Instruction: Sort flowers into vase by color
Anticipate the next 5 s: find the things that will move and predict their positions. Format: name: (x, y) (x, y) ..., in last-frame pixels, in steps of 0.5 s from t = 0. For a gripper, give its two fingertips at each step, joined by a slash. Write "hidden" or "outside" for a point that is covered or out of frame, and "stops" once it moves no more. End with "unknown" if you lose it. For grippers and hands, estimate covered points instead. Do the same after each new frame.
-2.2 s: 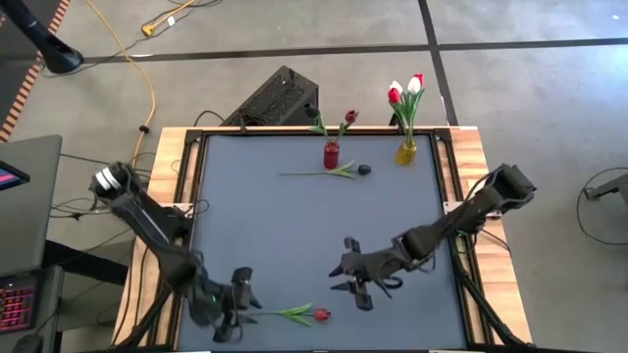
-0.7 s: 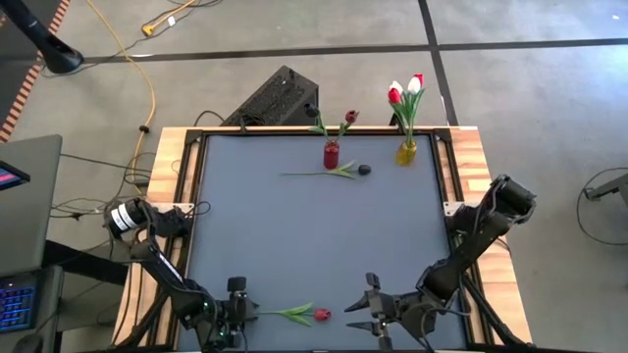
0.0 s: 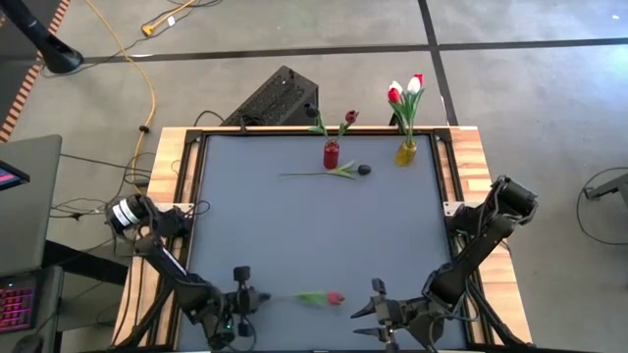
dark red tulip: (311, 298) (346, 263) (358, 298) (358, 297) (360, 288) (364, 288) (373, 263) (369, 225) (362, 185) (355, 145) (350, 128)
robot's left gripper: (270, 295)/(270, 296) (305, 274)/(305, 274) (317, 297)/(317, 297) (320, 294)/(320, 294) (323, 288)/(323, 288) (323, 286)/(323, 286) (313, 241)/(316, 257) (310, 207)/(314, 222) (292, 198)/(294, 212) (292, 196)/(294, 212) (294, 193)/(296, 209)
robot's right gripper: (355, 334)/(353, 319) (360, 324)/(359, 310) (337, 307)/(337, 293) (328, 304)/(327, 289) (323, 294)/(323, 280) (324, 286)/(324, 285) (340, 261)/(340, 260) (340, 189)/(340, 188) (343, 149)/(343, 148) (343, 142)/(343, 141) (341, 132)/(342, 131)

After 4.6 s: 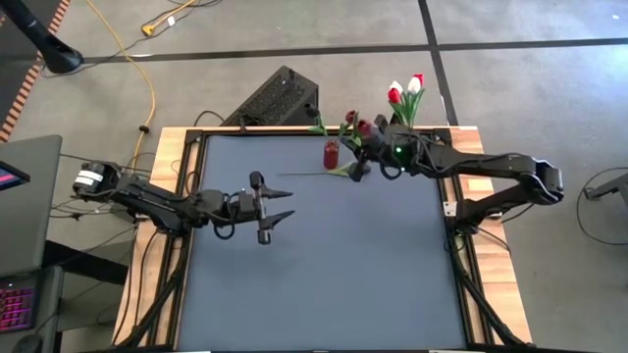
dark red tulip: (353, 137) (349, 126) (348, 126) (342, 129) (339, 134) (336, 139) (329, 142) stops
robot's left gripper: (292, 195)/(295, 211) (294, 193)/(296, 209) (294, 193)/(296, 209) (294, 195)/(296, 211) (295, 195)/(296, 211) (295, 195)/(297, 211) (297, 198)/(298, 214) (291, 170)/(295, 182) (290, 164)/(293, 174) (288, 169)/(290, 180) (279, 177)/(281, 181)
robot's right gripper: (342, 140)/(342, 139) (342, 130)/(343, 129) (342, 131)/(343, 130) (338, 137)/(339, 136) (338, 135)/(340, 133) (341, 139)/(347, 133) (356, 158)/(364, 147) (367, 192)/(374, 181) (361, 232)/(365, 220) (358, 260)/(360, 247) (360, 268)/(361, 254)

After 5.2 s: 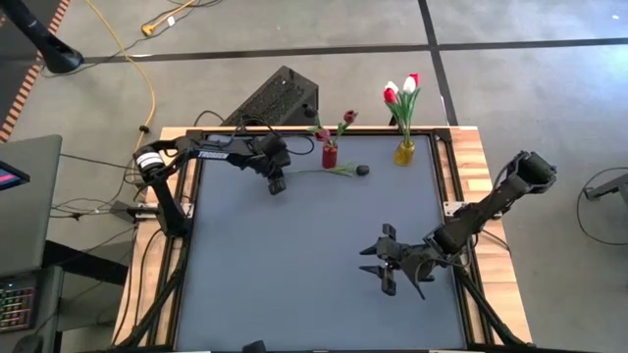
black tulip: (335, 171) (340, 180) (345, 190) (350, 191) (346, 200) (345, 199) (346, 196) (346, 191) (346, 194) (354, 176) (360, 141)
robot's left gripper: (282, 177)/(282, 177) (289, 191)/(289, 191) (289, 213)/(289, 213) (297, 214)/(297, 214) (302, 225)/(302, 225) (304, 223)/(304, 223) (304, 221)/(304, 221) (304, 218)/(304, 218) (304, 211)/(304, 212) (300, 196)/(303, 211) (297, 176)/(302, 191)
robot's right gripper: (359, 268)/(361, 255) (358, 269)/(359, 256) (356, 276)/(357, 262) (353, 270)/(354, 256) (336, 228)/(338, 215) (334, 222)/(336, 206) (330, 208)/(332, 192) (330, 201)/(331, 192) (331, 198)/(331, 198) (342, 182)/(342, 181) (354, 149)/(354, 149)

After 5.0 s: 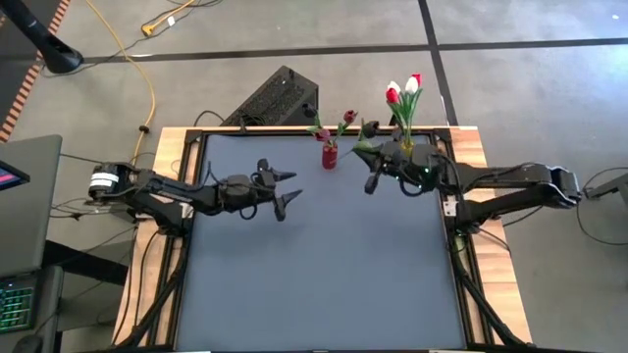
black tulip: (360, 141) (356, 128) (352, 121) (349, 120) (346, 121) (343, 122) (346, 122) (347, 127) (348, 133) stops
robot's right gripper: (354, 149)/(354, 149) (354, 135)/(354, 135) (349, 131)/(350, 130) (351, 127)/(351, 127) (345, 132)/(345, 131) (341, 130)/(342, 130) (341, 131)/(342, 130) (341, 136)/(342, 134) (343, 149)/(349, 141) (365, 181)/(371, 171) (371, 212)/(375, 199)

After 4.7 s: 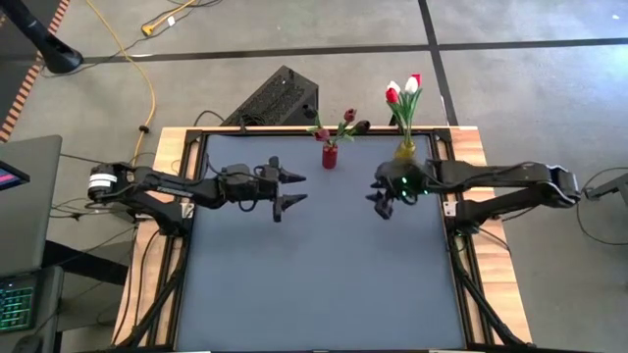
robot's left gripper: (305, 180)/(307, 195) (287, 192)/(288, 209) (270, 200)/(271, 216) (258, 190)/(258, 206) (255, 183)/(257, 197) (256, 186)/(258, 201) (258, 190)/(259, 204) (258, 199)/(260, 213) (257, 190)/(260, 202) (256, 187)/(260, 200) (247, 185)/(252, 199)
robot's right gripper: (366, 196)/(371, 186) (371, 216)/(374, 203) (377, 213)/(378, 200) (386, 205)/(388, 192) (392, 193)/(395, 182) stops

